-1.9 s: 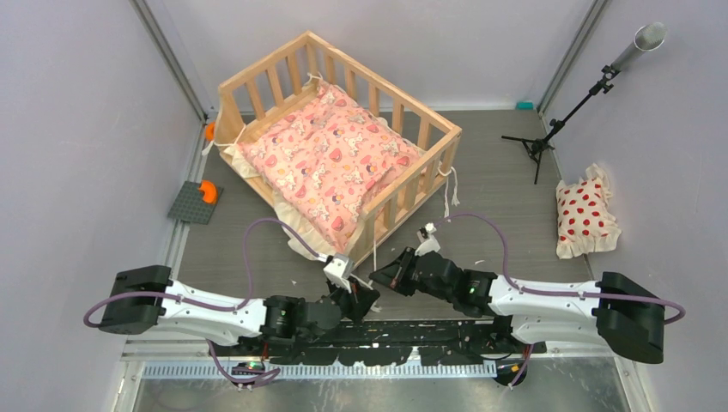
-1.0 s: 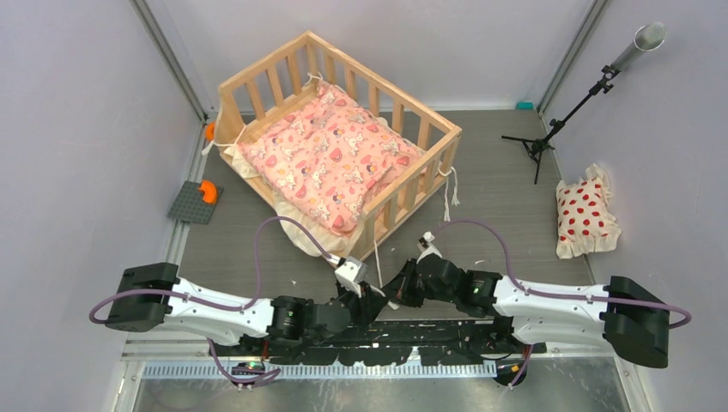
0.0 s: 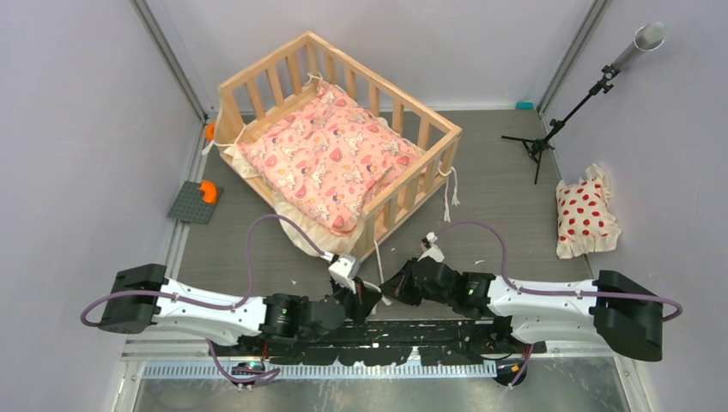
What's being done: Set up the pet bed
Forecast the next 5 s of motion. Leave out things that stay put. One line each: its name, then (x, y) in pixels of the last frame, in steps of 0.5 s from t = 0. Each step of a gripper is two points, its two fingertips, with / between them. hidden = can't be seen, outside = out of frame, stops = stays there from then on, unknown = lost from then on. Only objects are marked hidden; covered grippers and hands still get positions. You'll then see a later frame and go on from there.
robot's left gripper: (380, 291)/(381, 292) (378, 292)/(385, 296) (371, 292)/(385, 300) (368, 295)/(386, 306) (365, 299)/(383, 311) (357, 301)/(371, 313) (350, 288)/(368, 302) (360, 286)/(373, 296) (360, 284)/(373, 294) (369, 289)/(370, 290) (369, 289)/(370, 289)

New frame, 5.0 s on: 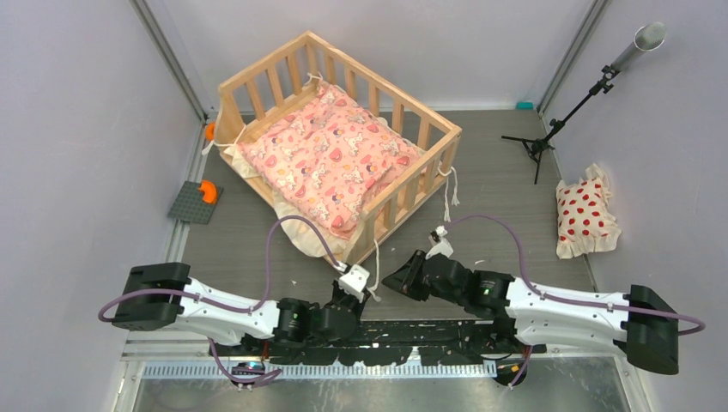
robot's right gripper: (384, 281)/(388, 283) (384, 287)/(390, 282) (378, 301)/(382, 289) (374, 304)/(378, 290) (370, 301)/(374, 286) (371, 291)/(371, 290) (373, 281)/(373, 280) (373, 281)/(373, 280) (371, 273)/(371, 272) (369, 265)/(369, 264) (369, 250)/(370, 250)

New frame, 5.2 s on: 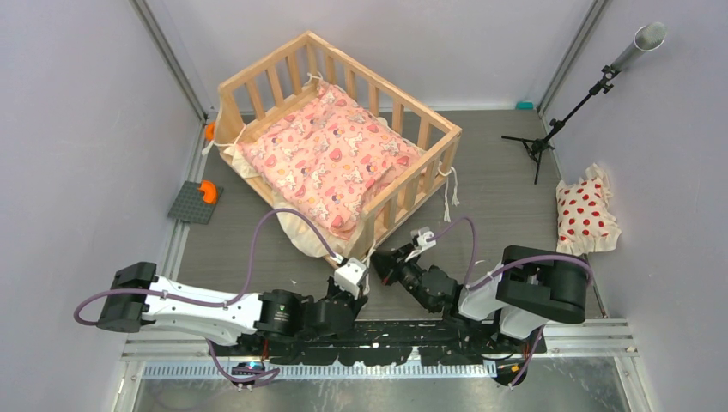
robot's left gripper: (366, 295)/(367, 296) (364, 292)/(365, 293) (359, 292)/(360, 293) (360, 292)/(361, 293) (361, 292)/(362, 293) (361, 292)/(362, 293) (361, 291)/(362, 292) (361, 291)/(362, 292) (360, 290)/(361, 291) (360, 278)/(361, 279) (365, 266)/(366, 267)
robot's right gripper: (368, 251)/(369, 251) (371, 261)/(373, 259) (377, 269)/(386, 259) (394, 280)/(401, 261) (377, 280)/(376, 257) (372, 271)/(370, 249) (369, 272)/(366, 252) (365, 269)/(362, 255) (365, 264)/(364, 260) (368, 266)/(367, 264) (370, 269)/(370, 268)

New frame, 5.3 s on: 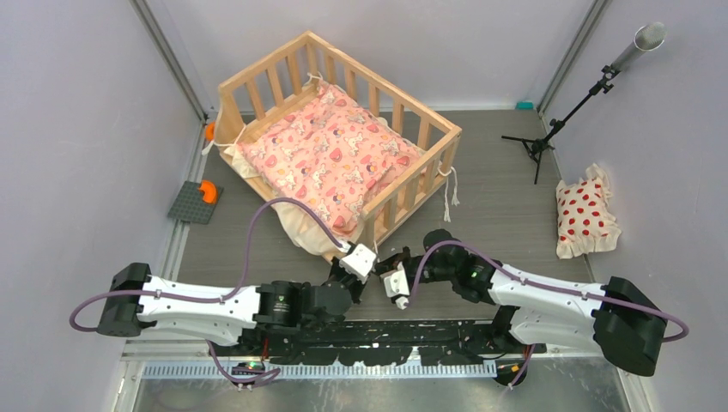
robot's left gripper: (369, 261)/(370, 262) (366, 258)/(367, 258) (368, 257)/(369, 258) (361, 256)/(367, 260) (355, 259)/(365, 265) (351, 262)/(360, 269) (359, 264)/(363, 267) (373, 263)/(375, 265) (373, 261)/(374, 262) (372, 261)/(373, 261) (366, 262)/(369, 264)

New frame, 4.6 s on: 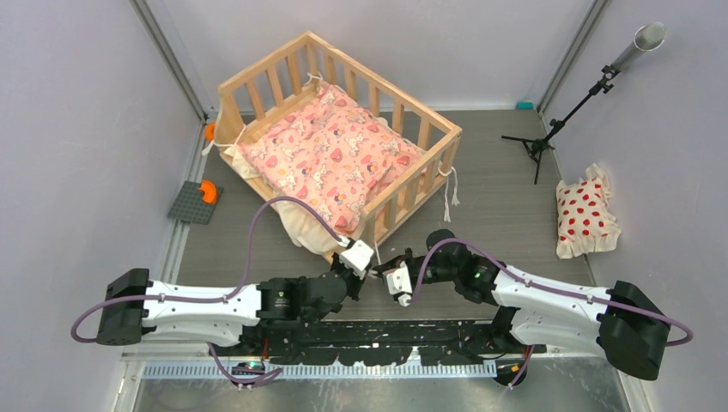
robot's left gripper: (370, 261)/(371, 262) (362, 259)/(368, 263) (354, 259)/(359, 263) (348, 279)/(358, 289) (349, 275)/(364, 286) (353, 272)/(369, 282) (354, 271)/(371, 280) (357, 267)/(372, 274) (360, 264)/(363, 266) (361, 266)/(362, 266) (358, 278)/(359, 279)

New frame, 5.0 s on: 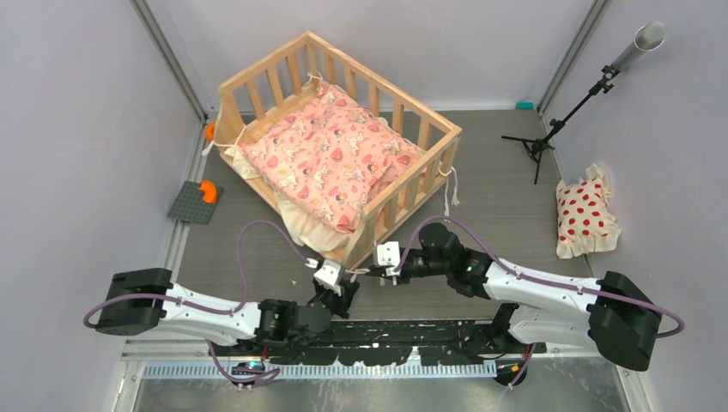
cream mattress tie cord: (367, 266) (366, 266) (365, 266) (366, 266) (367, 266) (366, 265) (363, 264) (357, 265) stops
robot's left gripper: (357, 280)/(358, 281) (352, 289)/(353, 289) (350, 282)/(351, 283) (352, 282)/(353, 283) (353, 282)/(354, 282) (353, 281)/(354, 281) (350, 280)/(351, 281) (334, 281)/(335, 282) (323, 280)/(324, 281) (325, 285)/(326, 285) (343, 308)/(347, 311)
robot's right gripper: (366, 273)/(366, 271) (366, 273)/(365, 269) (365, 280)/(364, 263) (371, 274)/(374, 254) (378, 278)/(386, 260) (362, 270)/(371, 253) (363, 263)/(364, 262) (373, 252)/(373, 251) (379, 247)/(379, 246) (380, 245)/(381, 245) (389, 250)/(402, 240)

